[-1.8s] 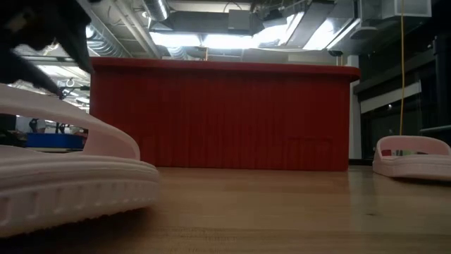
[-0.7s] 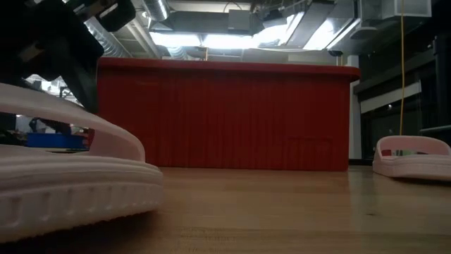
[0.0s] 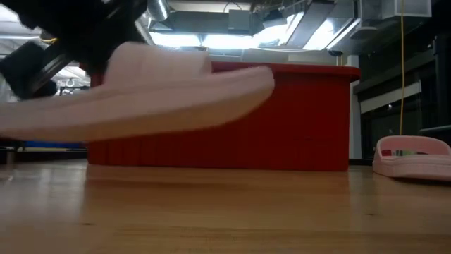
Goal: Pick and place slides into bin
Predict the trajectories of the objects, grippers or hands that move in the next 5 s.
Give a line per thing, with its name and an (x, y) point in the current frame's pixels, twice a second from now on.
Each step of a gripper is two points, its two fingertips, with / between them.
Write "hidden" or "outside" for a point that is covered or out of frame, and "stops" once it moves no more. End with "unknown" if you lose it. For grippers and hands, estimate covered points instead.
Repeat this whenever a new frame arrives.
pink slide sandal: (134, 97) (169, 22) (180, 10) (187, 6) (183, 3) (182, 4) (181, 4) (184, 5) (191, 7) (197, 9) (205, 7)
robot's left gripper: (168, 73)/(167, 73) outside outside outside outside outside outside outside stops

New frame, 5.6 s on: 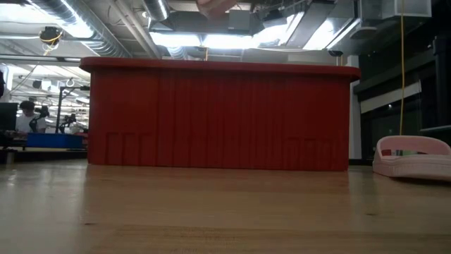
pink slide sandal: (215, 5) hidden hidden (211, 4) (225, 12) (240, 51) hidden hidden hidden hidden hidden
robot's right gripper: outside outside outside outside outside (243, 37)/(244, 36) (242, 74)/(243, 73) (243, 92)/(244, 92) (251, 104)/(252, 104) (251, 108)/(252, 108) (248, 114)/(249, 114)

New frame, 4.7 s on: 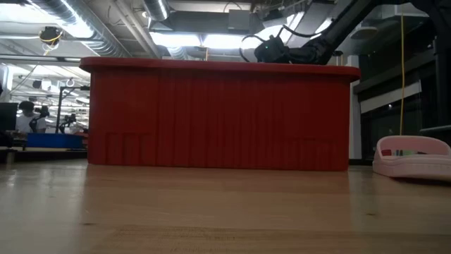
robot's right gripper: (251, 108)/(252, 108) (249, 116)/(250, 116) (250, 119)/(250, 119) (248, 123)/(249, 123) (250, 127)/(251, 127) (250, 130)/(250, 130) (248, 132)/(249, 132) (248, 131)/(248, 131) (245, 133)/(246, 133) (246, 133)/(246, 133) (243, 132)/(249, 131)

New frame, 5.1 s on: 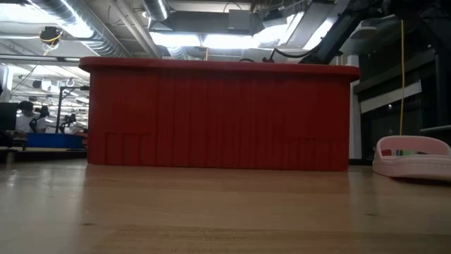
robot's right gripper: (243, 132)/(250, 131) (243, 113)/(251, 113) (256, 81)/(264, 82) (276, 31)/(276, 31) (295, 10)/(295, 10) outside (391, 13)/(391, 13) (411, 56)/(411, 56) (405, 59)/(406, 57) (395, 63)/(399, 61) (450, 97)/outside

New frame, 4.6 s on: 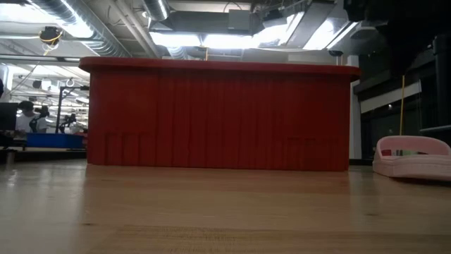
pink slide sandal: (415, 159) (415, 159) (415, 159) (415, 159) (414, 159) (409, 159) (409, 154) (407, 125) (383, 67) (352, 18) (311, 8)
robot's right gripper: (394, 64)/(399, 63) (445, 101)/(447, 96) (412, 103)/(413, 97) (427, 123)/(429, 116) (433, 139)/(434, 131) (416, 137)/(419, 129) (415, 132)/(416, 131) (417, 109)/(417, 109) (409, 41)/(409, 41) outside outside

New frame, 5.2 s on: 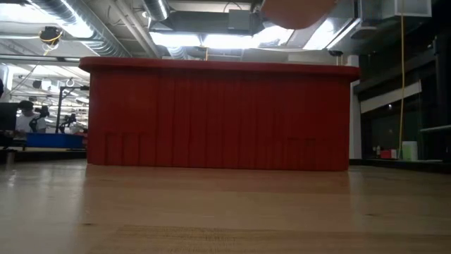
pink slide sandal: (299, 6) (296, 19) (288, 46) (283, 64) hidden hidden hidden hidden hidden hidden hidden
robot's right gripper: outside (296, 7)/(296, 7) (284, 35)/(284, 35) (280, 55)/(281, 55) (282, 80)/(282, 80) (282, 103)/(282, 103) (281, 114)/(281, 114) (279, 117)/(279, 117) (282, 122)/(282, 122) (280, 128)/(280, 127) (277, 127)/(279, 126)

